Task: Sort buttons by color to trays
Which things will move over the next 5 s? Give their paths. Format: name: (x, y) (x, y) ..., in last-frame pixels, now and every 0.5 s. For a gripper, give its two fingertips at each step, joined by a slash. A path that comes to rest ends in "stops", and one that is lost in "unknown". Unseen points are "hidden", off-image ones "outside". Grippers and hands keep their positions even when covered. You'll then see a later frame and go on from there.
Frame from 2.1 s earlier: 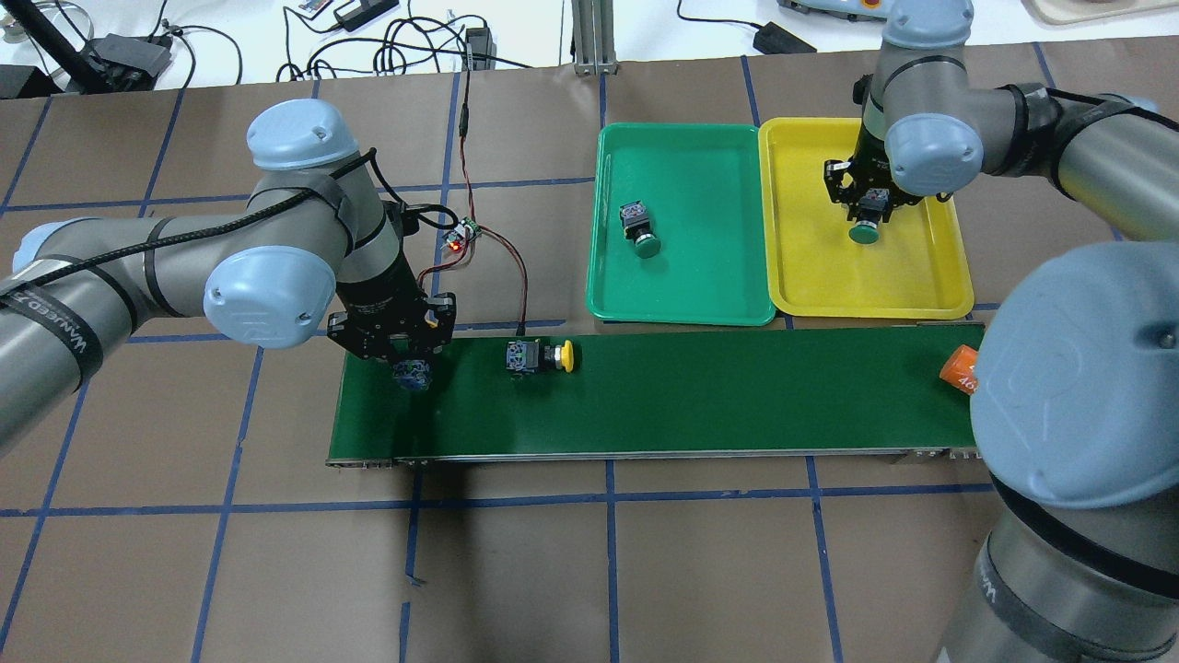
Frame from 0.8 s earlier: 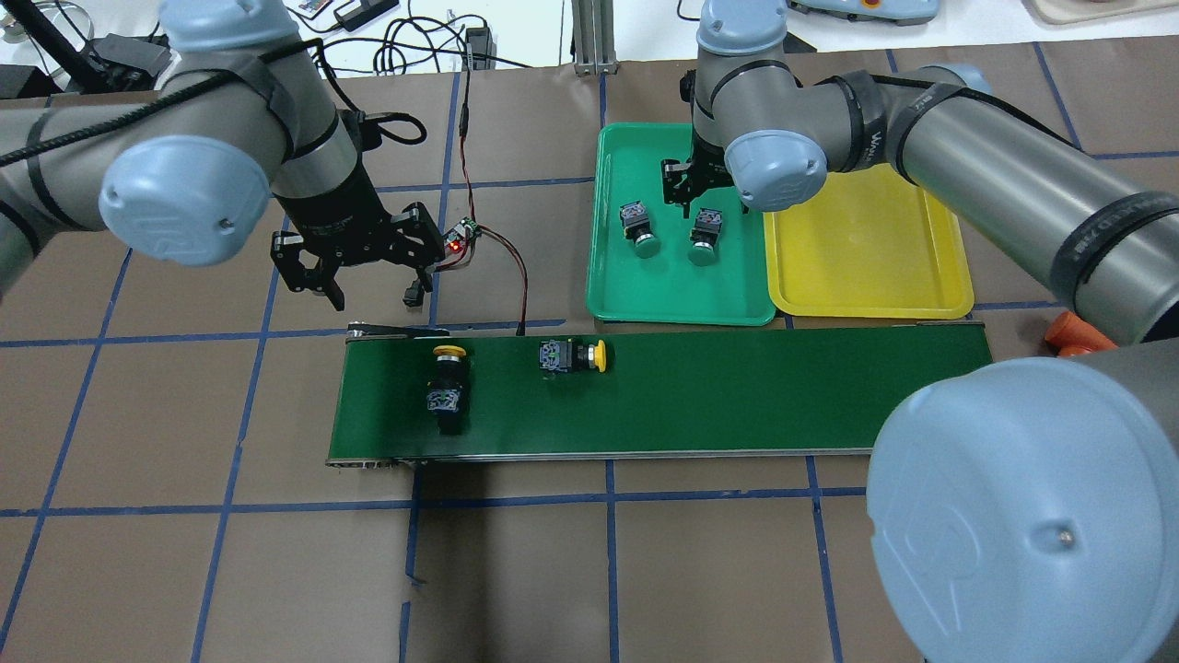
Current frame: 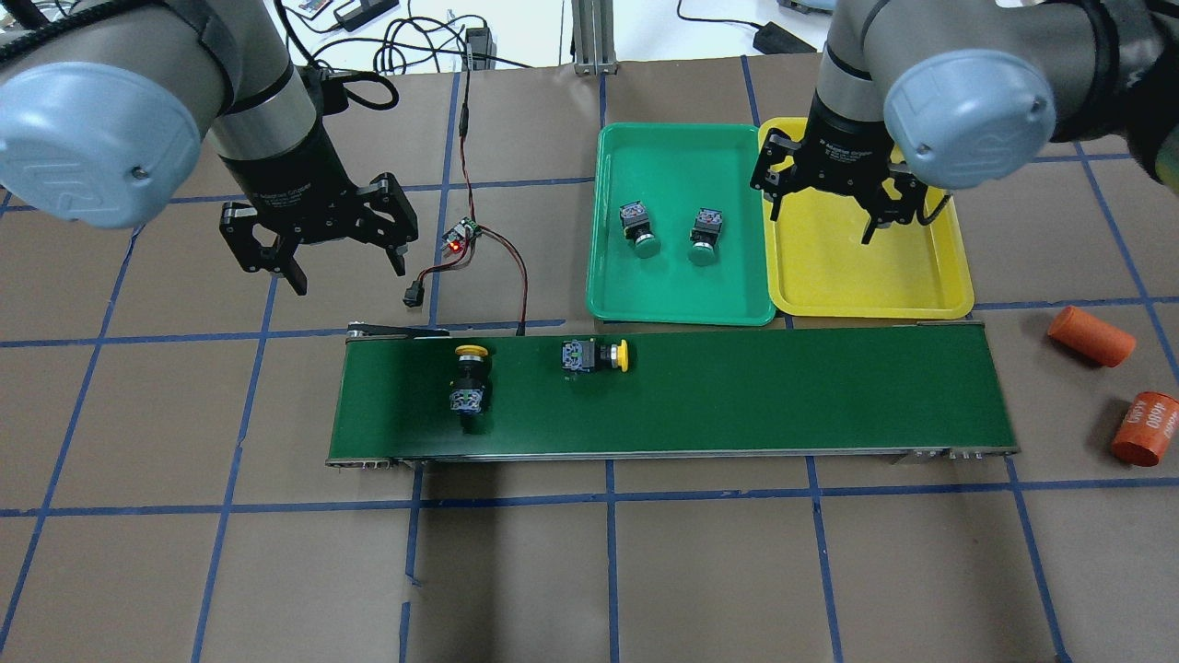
yellow push button: (595, 355) (608, 355) (621, 355) (633, 355) (646, 355) (659, 354) (685, 337) (715, 314) (764, 281) (885, 214) (897, 225)
yellow push button: (470, 379) (483, 379) (494, 379) (507, 379) (521, 378) (533, 378) (546, 378) (560, 378) (574, 378) (587, 378) (600, 377)
orange cylinder with white print: (1144, 427) (1169, 447) (1175, 451) hidden hidden hidden hidden hidden (1164, 444) (1164, 444) hidden
robot's left gripper: (309, 288)/(398, 270) (308, 287)/(397, 269) (290, 261)/(381, 242) (278, 253)/(371, 240) (259, 244)/(353, 230) (257, 244)/(351, 230) (253, 249)/(348, 235) (243, 236)/(339, 226) stops
robot's right gripper: (780, 218)/(862, 241) (726, 274)/(792, 319) (669, 301)/(723, 351) (658, 310)/(709, 362) (657, 318)/(702, 373) (656, 315)/(695, 371) (659, 329)/(693, 384) (676, 334)/(696, 357) (749, 269)/(776, 286) (868, 215)/(899, 222) (879, 225)/(912, 231)

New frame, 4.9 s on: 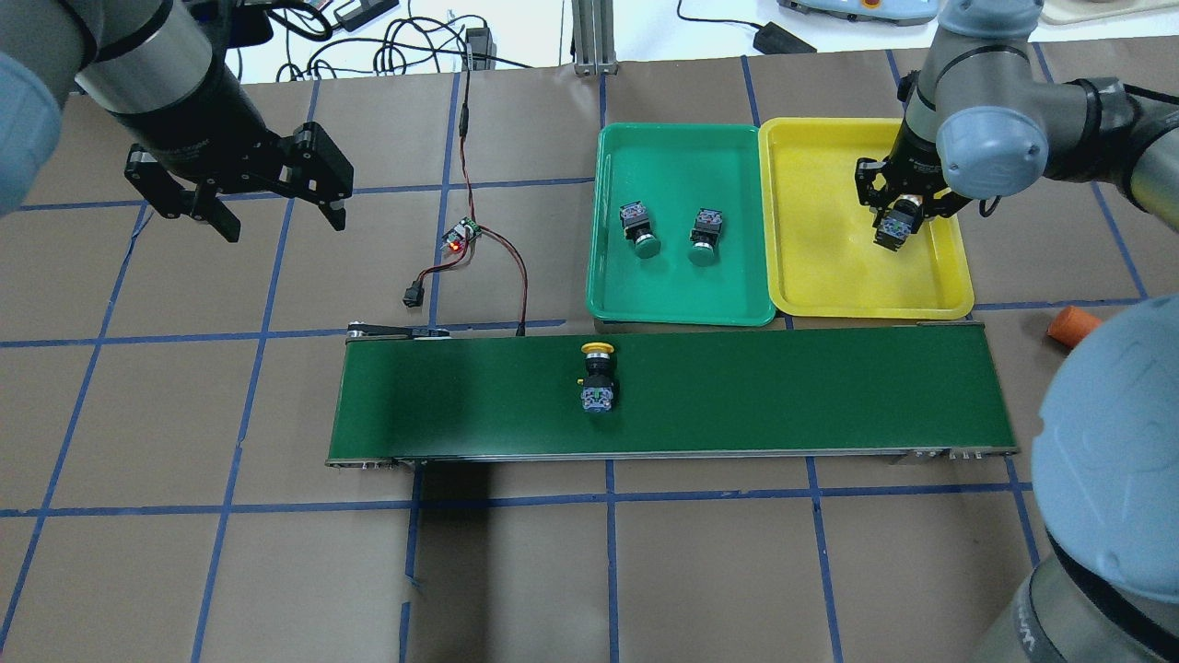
yellow push button: (899, 219) (891, 244) (890, 247) (890, 247) hidden hidden hidden hidden (890, 247) stops
yellow push button: (597, 378) (610, 376) (623, 376) (638, 376) (650, 381) (653, 386) (658, 387) (676, 382) (712, 310) (810, 221) (809, 217)
robot's right gripper: (882, 222)/(912, 227) (850, 221)/(918, 231) (748, 254)/(823, 253) (652, 319)/(728, 309) (639, 375)/(710, 366) (637, 383)/(707, 376) (640, 389)/(708, 382) (662, 388)/(688, 386) (701, 304)/(726, 304) (802, 220)/(825, 222) (824, 205)/(867, 211)

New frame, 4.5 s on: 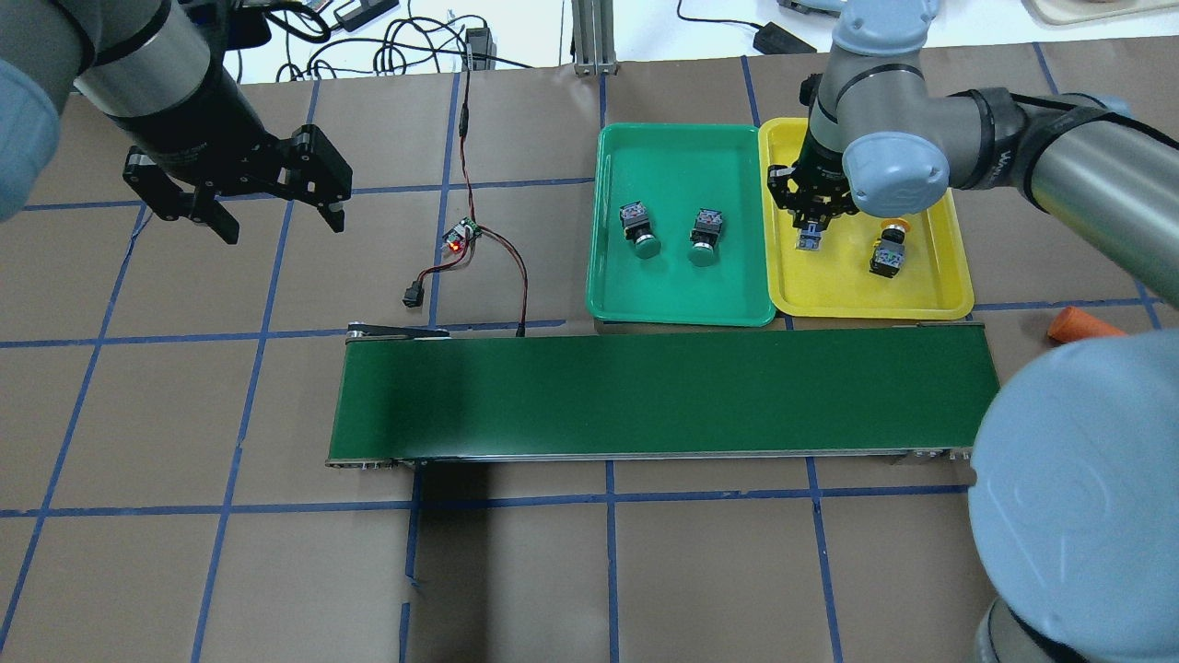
robot's right gripper: (798, 221)/(822, 224) (823, 205)/(864, 211) (857, 193)/(943, 203) (840, 227)/(945, 235) (804, 282)/(903, 284) (820, 298)/(925, 301) (828, 292)/(934, 296) (834, 293)/(940, 297) (831, 291)/(938, 296) (831, 295)/(938, 298) (829, 310)/(935, 314)

